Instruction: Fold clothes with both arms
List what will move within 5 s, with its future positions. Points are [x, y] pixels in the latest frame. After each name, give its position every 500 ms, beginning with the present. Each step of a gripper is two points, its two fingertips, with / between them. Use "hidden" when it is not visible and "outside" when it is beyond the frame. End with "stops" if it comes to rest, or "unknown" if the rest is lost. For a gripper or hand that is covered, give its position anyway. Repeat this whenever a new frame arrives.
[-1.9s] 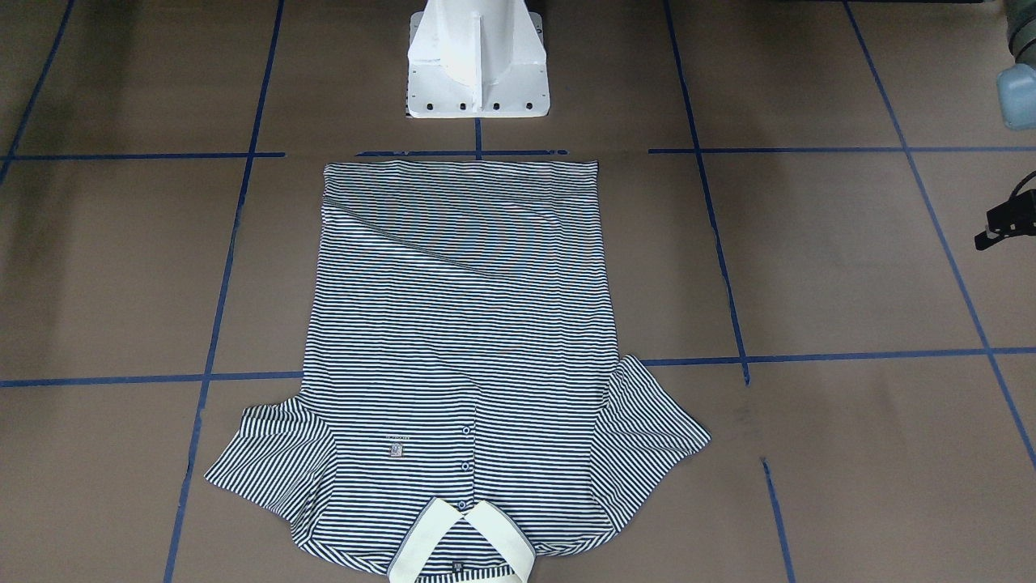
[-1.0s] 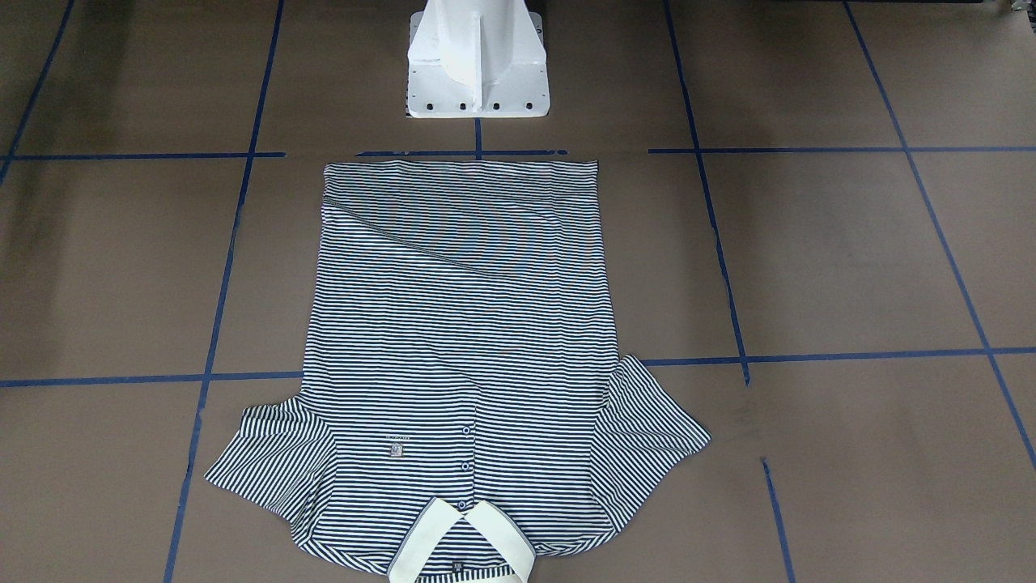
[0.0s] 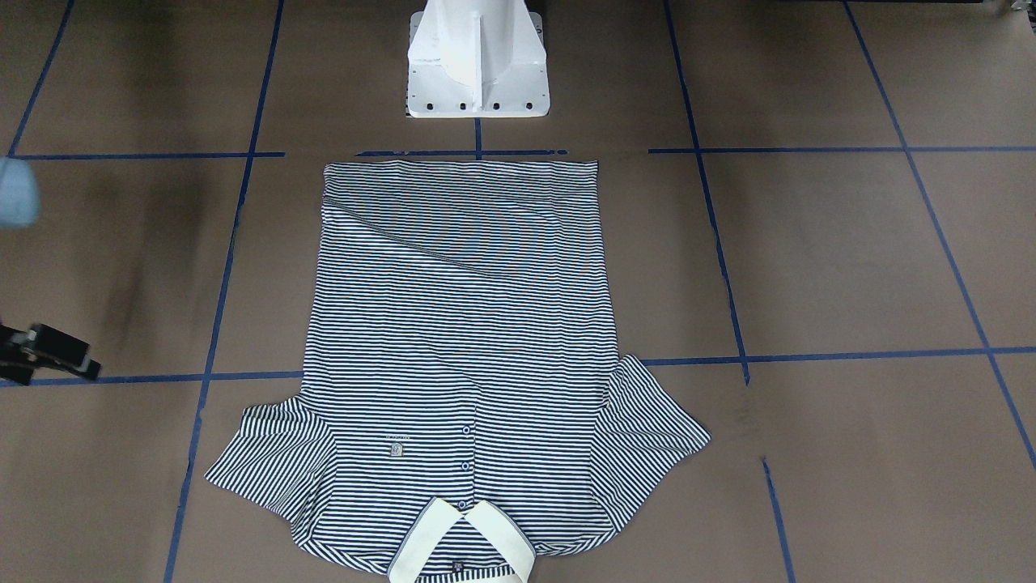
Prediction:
robot's left gripper: outside outside outside/[1034, 216] outside/[1034, 215] outside/[1033, 209] outside/[1029, 208] outside/[1026, 206] [994, 271]/[932, 247] [849, 334]/[789, 331] [751, 428]/[699, 433] [720, 434]/[679, 437]
robot's right gripper: [122, 397]/[59, 398] [209, 486]/[154, 472] [237, 495]/[188, 480] [226, 489]/[205, 482] [247, 471]/[246, 471] [363, 454]/[362, 454] [396, 472]/[394, 471] [424, 472]/[382, 460] [408, 413]/[351, 404] [374, 373]/[319, 368] [370, 367]/[315, 363]

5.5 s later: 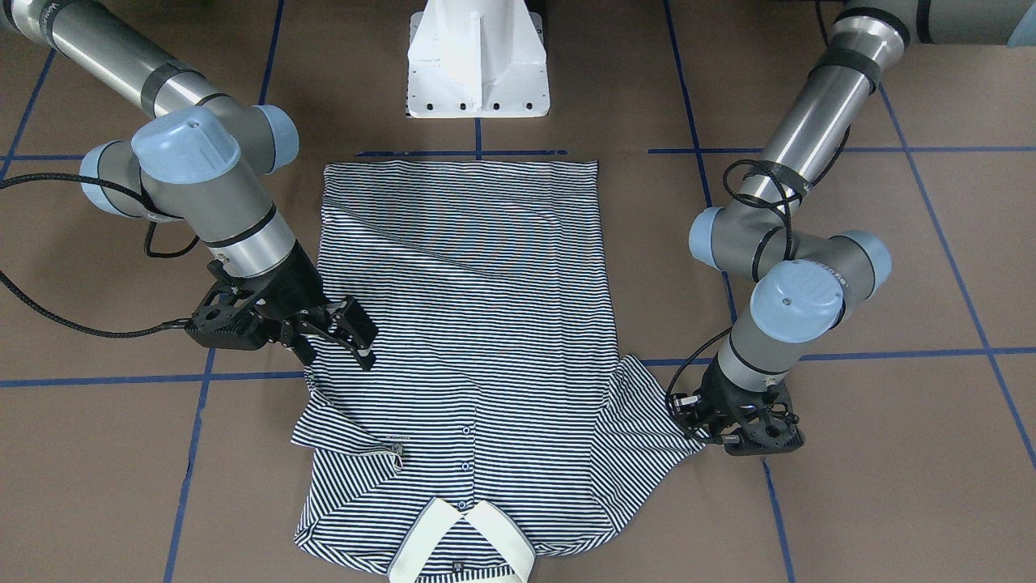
robot's left gripper: [712, 435]/[685, 436] [675, 434]/[674, 434] [618, 423]/[618, 423] [577, 438]/[576, 438] [555, 406]/[534, 406] [583, 347]/[535, 342] [590, 347]/[541, 342] [600, 358]/[551, 353] [602, 359]/[552, 355] [602, 358]/[552, 353] [608, 338]/[558, 333]
robot's right gripper: [370, 368]/[315, 364] [369, 368]/[314, 364] [368, 368]/[314, 364] [365, 367]/[311, 363] [347, 361]/[294, 356] [364, 291]/[318, 283] [367, 223]/[328, 204] [353, 197]/[321, 176] [341, 191]/[315, 173] [337, 182]/[326, 175] [336, 163]/[335, 162]

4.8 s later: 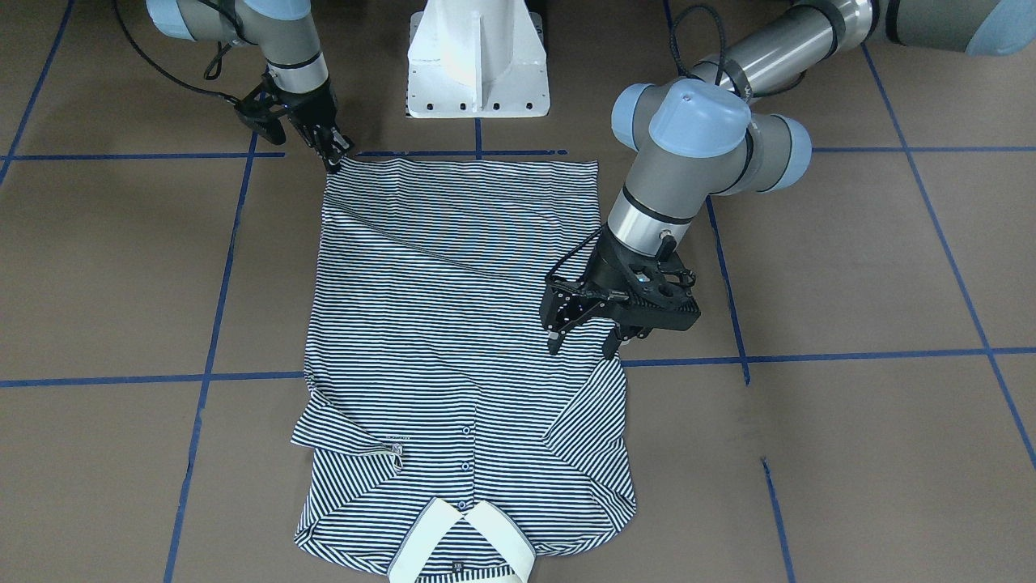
robot's left gripper: [603, 357]/[553, 352] [597, 286]/[552, 283] [579, 191]/[543, 194] [602, 179]/[567, 185] [607, 176]/[572, 182] [598, 175]/[579, 178] [585, 159]/[584, 159] [568, 102]/[567, 102] [579, 166]/[578, 166] [618, 299]/[617, 299] [627, 369]/[626, 369]
robot's right gripper: [335, 174]/[335, 173] [335, 155]/[335, 155] [337, 148]/[336, 147] [337, 147]/[336, 147] [338, 146]/[337, 145] [339, 145]/[338, 145] [336, 142]/[336, 141] [320, 114]/[319, 114] [307, 208]/[307, 208] [284, 356]/[283, 355] [277, 432]/[276, 431]

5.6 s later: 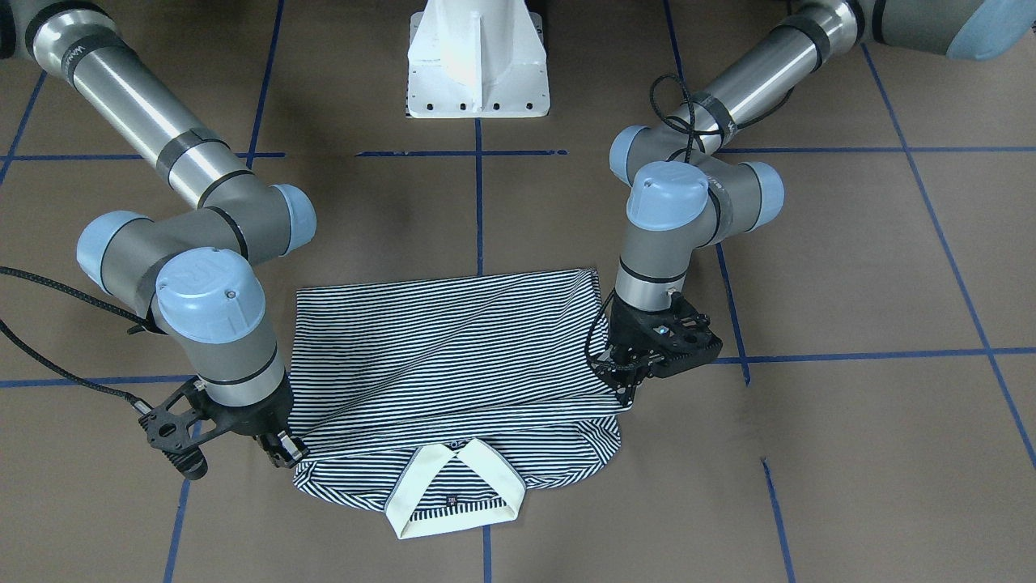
striped polo shirt with white collar: [456, 394] [456, 394] [456, 394] [456, 394] [456, 394] [455, 390] [440, 357] [426, 323] [414, 287] [402, 251] [400, 243]
robot's left gripper: [624, 408]/[623, 409] [655, 440]/[643, 443] [660, 439]/[640, 443] [660, 421]/[640, 425] [661, 419]/[641, 423] [659, 418]/[638, 422] [655, 415]/[633, 419] [624, 370]/[604, 372] [597, 285]/[577, 286] [588, 254]/[562, 259] [581, 244]/[553, 250]
robot's right gripper: [284, 465]/[282, 462] [294, 477]/[276, 458] [289, 457]/[262, 430] [299, 358]/[272, 334] [318, 324]/[292, 304] [317, 313]/[299, 299] [311, 276]/[310, 275] [329, 175]/[328, 174] [348, 101]/[347, 101] [356, 102]/[330, 91] [346, 125]/[309, 106]

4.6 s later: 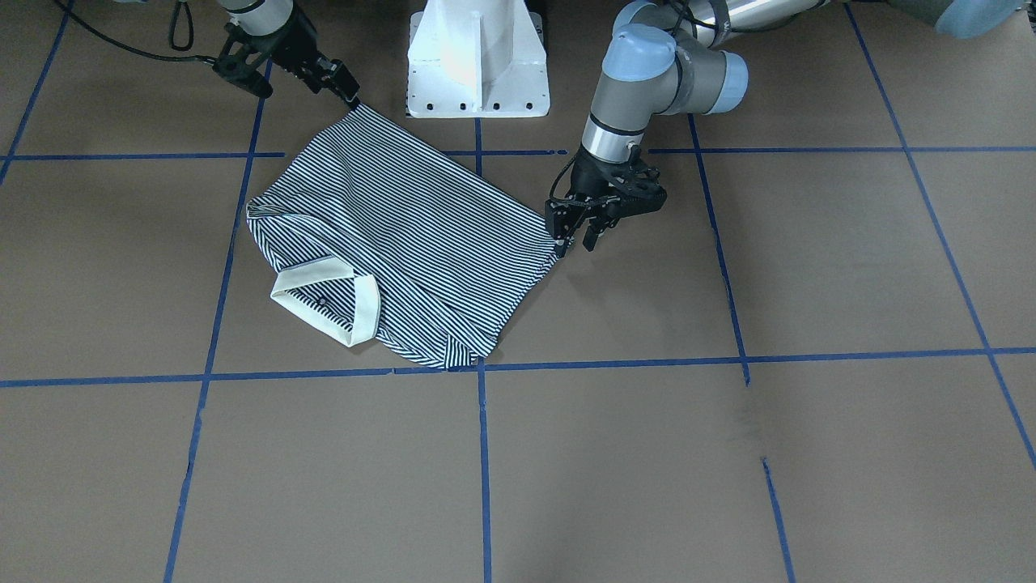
striped polo shirt with white collar: [400, 243] [400, 243] [400, 243] [404, 245] [432, 271] [473, 314] [484, 325] stops
robot's left gripper: [586, 252]/[559, 257] [579, 241]/[551, 247] [578, 242]/[556, 247] [570, 249]/[570, 250] [600, 296]/[599, 296] [610, 432]/[609, 432] [609, 462]/[591, 464] [645, 376]/[611, 374] [651, 350]/[618, 348] stops
robot's right gripper: [356, 108]/[323, 93] [344, 128]/[307, 108] [342, 130]/[305, 110] [341, 131]/[304, 111] [335, 143]/[299, 122] [310, 202]/[279, 178] [336, 265]/[300, 242] [396, 307]/[350, 287] [445, 270]/[396, 258] [445, 245]/[392, 245] [439, 221]/[388, 228]

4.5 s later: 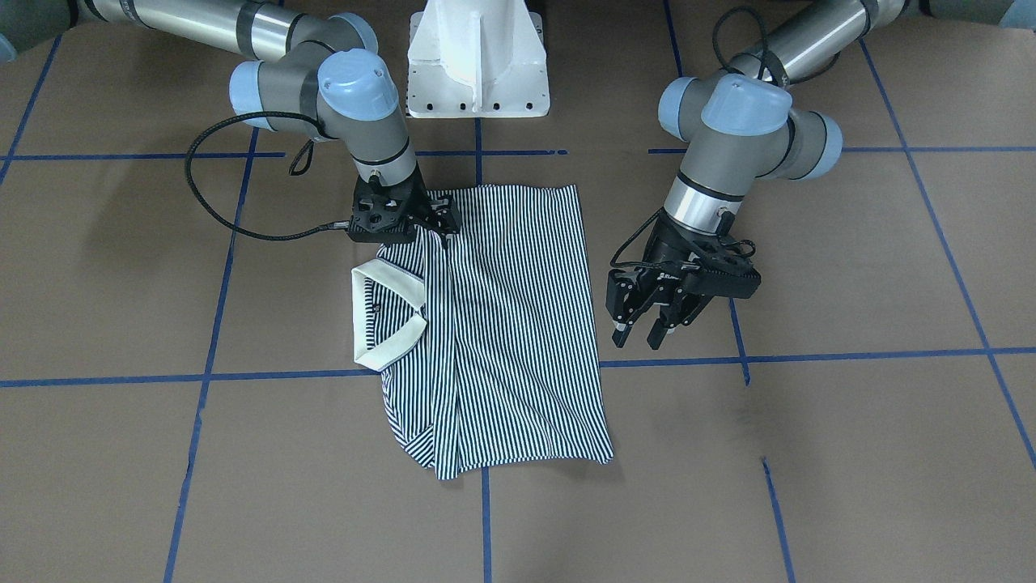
robot's left gripper: [650, 349]/[617, 346] [647, 347]/[615, 345] [645, 345]/[613, 344] [644, 344]/[612, 343] [643, 344]/[612, 344] [643, 344]/[612, 344] [642, 344]/[611, 344] [638, 318]/[607, 315] [649, 296]/[620, 293] stops
robot's right gripper: [446, 247]/[393, 245] [439, 222]/[388, 230] [430, 218]/[406, 222] [417, 215]/[416, 215] [396, 210]/[396, 210] [394, 199]/[386, 200] [409, 219]/[360, 224] [433, 300]/[373, 304] [454, 360]/[393, 364] [465, 361]/[406, 365] [462, 348]/[404, 352]

